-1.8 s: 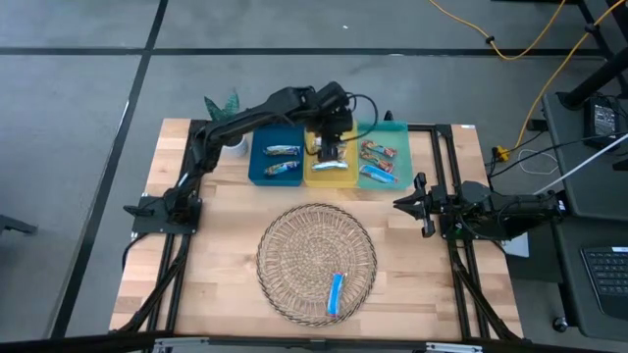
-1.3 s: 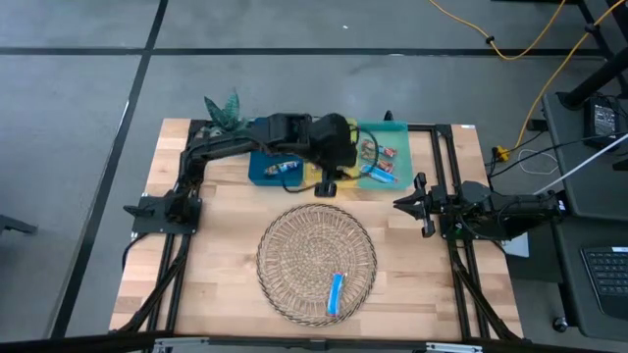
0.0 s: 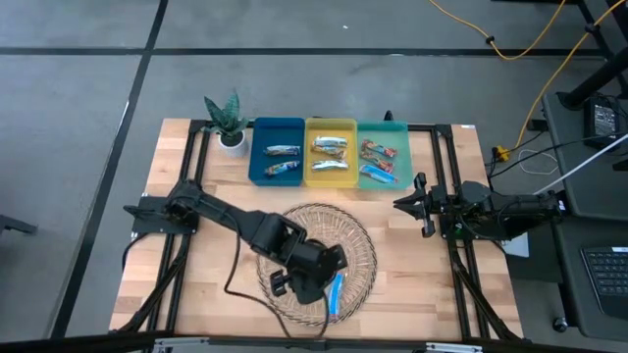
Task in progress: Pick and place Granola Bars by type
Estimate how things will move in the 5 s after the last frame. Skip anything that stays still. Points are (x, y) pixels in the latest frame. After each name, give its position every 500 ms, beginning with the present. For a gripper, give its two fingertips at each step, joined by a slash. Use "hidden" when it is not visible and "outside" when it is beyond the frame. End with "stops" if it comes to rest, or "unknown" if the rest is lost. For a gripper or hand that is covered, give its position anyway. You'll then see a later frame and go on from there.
blue-wrapped granola bar: (336, 293) (336, 293) hidden hidden hidden hidden hidden hidden (361, 243) (369, 230) (375, 210)
robot's left gripper: (328, 283)/(316, 288) (343, 292)/(327, 298) (344, 295)/(328, 299) (343, 295)/(328, 299) (338, 298)/(331, 301) (335, 299)/(334, 299) (337, 287)/(337, 287) (348, 269)/(348, 269) (357, 241)/(357, 241) (358, 228)/(358, 228) (376, 207)/(376, 207)

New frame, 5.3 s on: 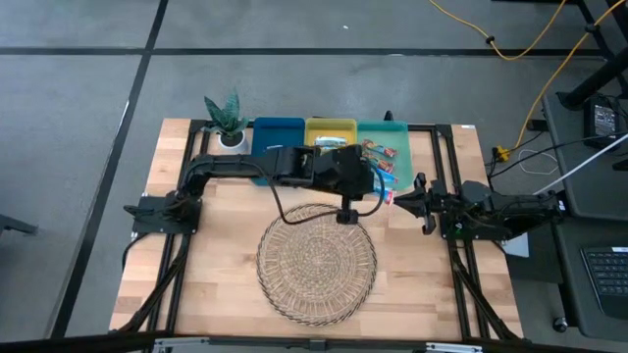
blue-wrapped granola bar: (376, 190) (378, 183) (380, 181) (380, 179) (380, 178) (380, 178) (380, 177) (380, 176) (387, 168) (414, 130) hidden
robot's left gripper: (374, 190)/(374, 190) (375, 183)/(375, 183) (378, 181)/(378, 181) (378, 177)/(378, 177) (379, 178)/(379, 178) (378, 180)/(378, 180) (379, 183)/(379, 183) (374, 181)/(373, 189) (368, 186)/(367, 196) (369, 203)/(368, 213) (368, 206)/(368, 215)
robot's right gripper: (395, 202)/(394, 199) (409, 188)/(408, 177) (394, 189)/(394, 164) (390, 200)/(386, 173) (381, 198)/(379, 178) (384, 190)/(382, 181) (382, 186)/(382, 182) (382, 186)/(382, 182) (389, 174)/(389, 171) (412, 136)/(413, 133) (403, 117)/(405, 114)

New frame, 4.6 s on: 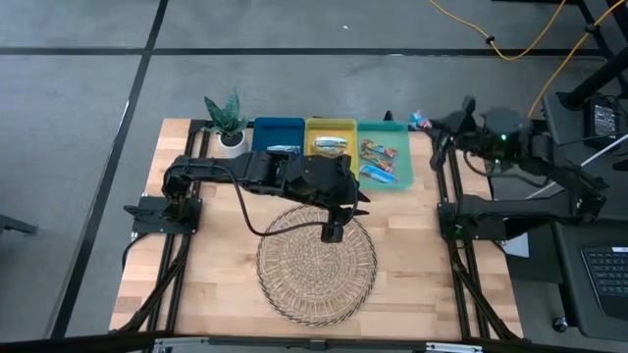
blue-wrapped granola bar: (420, 121) hidden hidden hidden hidden hidden (387, 141) stops
robot's left gripper: (369, 202)/(368, 212) (368, 206)/(368, 216) (368, 207)/(367, 216) (367, 207)/(367, 216) (369, 206)/(368, 215) (365, 201)/(365, 210) (349, 189)/(349, 198) (305, 154)/(306, 163) (254, 144)/(256, 152) (250, 175)/(251, 180) (244, 193)/(243, 197)
robot's right gripper: (415, 127)/(417, 124) (399, 117)/(400, 115) (384, 128)/(386, 127) (384, 141)/(386, 139) (382, 144)/(384, 142) (373, 135)/(381, 125) (363, 147)/(367, 132) (390, 175)/(389, 161) (402, 196)/(402, 196) (403, 189)/(403, 188) (402, 188)/(402, 187)

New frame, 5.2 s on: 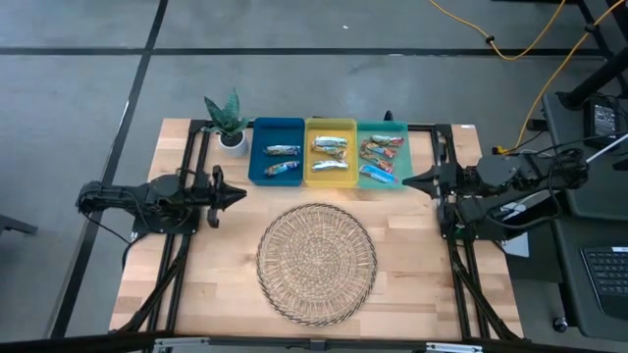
robot's right gripper: (403, 184)/(403, 183) (416, 181)/(416, 181) (416, 218)/(416, 218) (399, 206)/(399, 206) (393, 200)/(393, 200) (388, 204)/(388, 204) (389, 208)/(389, 208) (390, 221)/(390, 220) (391, 224)/(390, 223) (396, 213)/(395, 212) (396, 209)/(395, 208)

